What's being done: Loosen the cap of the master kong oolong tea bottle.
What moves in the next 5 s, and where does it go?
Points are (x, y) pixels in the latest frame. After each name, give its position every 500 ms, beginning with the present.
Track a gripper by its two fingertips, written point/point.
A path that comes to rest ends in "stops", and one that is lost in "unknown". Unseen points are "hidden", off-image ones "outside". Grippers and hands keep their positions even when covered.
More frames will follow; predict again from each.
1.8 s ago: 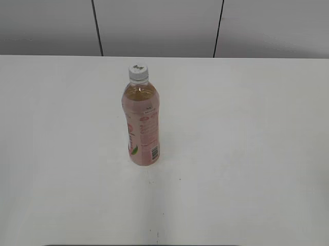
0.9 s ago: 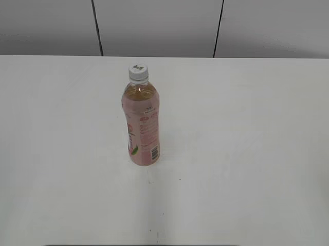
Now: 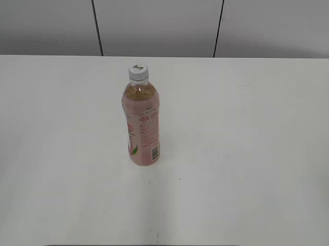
pink-labelled tea bottle: (141, 120) (141, 120) (141, 120) (141, 120) (141, 120) (141, 120) (141, 120) (141, 120) (141, 121) (145, 126) (146, 127)
white bottle cap: (138, 72) (138, 72) (138, 72) (138, 72) (138, 72) (138, 71) (138, 71) (137, 70) (137, 70) (142, 75) (143, 77)
robot's left gripper: outside outside outside (12, 82)/(24, 87) (72, 132)/(86, 143) (113, 120)/(127, 135) (137, 110)/(151, 124) (147, 111)/(158, 122) (149, 113)/(159, 123) (153, 118)/(162, 130) (155, 120)/(164, 133)

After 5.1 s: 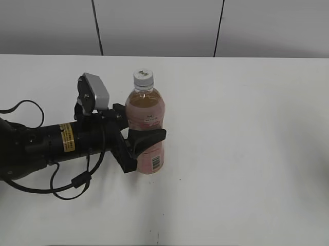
white bottle cap: (143, 77) (144, 78) (144, 78) (144, 78) (144, 78) (144, 78) (147, 79) (140, 81) (138, 81) stops
robot's right gripper: outside outside (215, 64)/(239, 61) (140, 76)/(165, 71) (136, 76)/(161, 72) (134, 78)/(158, 74) (138, 81)/(152, 76) (134, 88)/(131, 74) (132, 89)/(129, 71) (115, 70)/(143, 58) (119, 65)/(153, 59)

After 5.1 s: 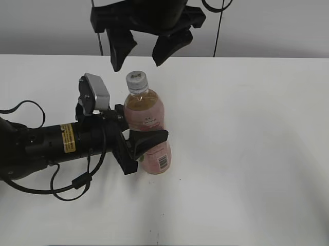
pink-labelled tea bottle: (147, 128) (147, 128) (148, 129) (155, 131) (155, 131) (155, 131) (154, 130) (152, 128) stops
white bottle cap: (137, 80) (137, 80) (140, 80) (150, 81) stops
robot's left gripper: (157, 121)/(165, 134) (157, 121)/(165, 134) (159, 121)/(167, 134) (164, 123)/(172, 137) (164, 123)/(172, 136) (164, 122)/(172, 136) (162, 121)/(170, 134) stops
robot's right gripper: (119, 64)/(153, 60) (126, 72)/(157, 66) (130, 77)/(162, 70) (130, 76)/(161, 70) (133, 81)/(159, 76) (141, 81)/(154, 75) (143, 82)/(152, 73) (146, 83)/(151, 71) (151, 83)/(149, 69) (147, 89)/(150, 66) (125, 44)/(154, 36)

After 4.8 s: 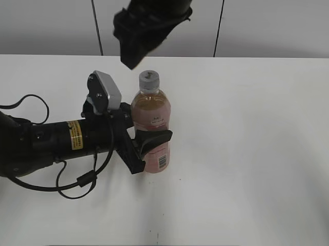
robot's right gripper: (132, 61)/(150, 42) (134, 67)/(164, 61) (139, 77)/(168, 71) (137, 84)/(164, 78) (148, 85)/(158, 75) (155, 85)/(152, 71) (146, 93)/(150, 69) (133, 57)/(164, 50) (130, 74)/(159, 69) (139, 78)/(155, 75) (145, 83)/(147, 70)

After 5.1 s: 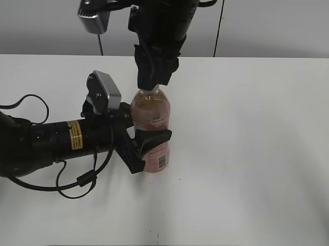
white bottle cap: (149, 79) (148, 78) (147, 77) (147, 76) (147, 76) (147, 76) (147, 76) (147, 77) (147, 76) (160, 71) (224, 65)
robot's left gripper: (160, 119)/(168, 133) (159, 117)/(168, 131) (159, 112)/(168, 125) (158, 117)/(166, 130) stops
robot's right gripper: (146, 83)/(146, 70) (146, 78)/(144, 65) (142, 72)/(141, 59) (130, 65)/(145, 46) (129, 54)/(160, 51) (133, 69)/(164, 67) (134, 73)/(163, 71) (140, 79)/(157, 76) (148, 83)/(149, 70) (150, 78)/(148, 64) (220, 62)/(233, 56)

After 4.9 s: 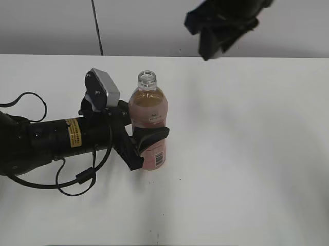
white bottle cap: (215, 50) (268, 146) (264, 177) (261, 179) stops
robot's left gripper: (158, 117)/(166, 130) (159, 117)/(168, 130) (159, 116)/(168, 130) (159, 116)/(169, 130) (156, 109)/(168, 127) (139, 127)/(150, 145) (128, 116)/(140, 136) (72, 114)/(90, 126) outside/(21, 111) outside outside
robot's right gripper: (199, 55)/(211, 49) (264, 149)/(277, 145) (257, 180)/(269, 176) (250, 183)/(275, 174) (249, 182)/(275, 173) (247, 178)/(273, 169) (248, 173)/(276, 165) (249, 170)/(276, 163) (256, 172)/(285, 163) (281, 165)/(313, 155) outside

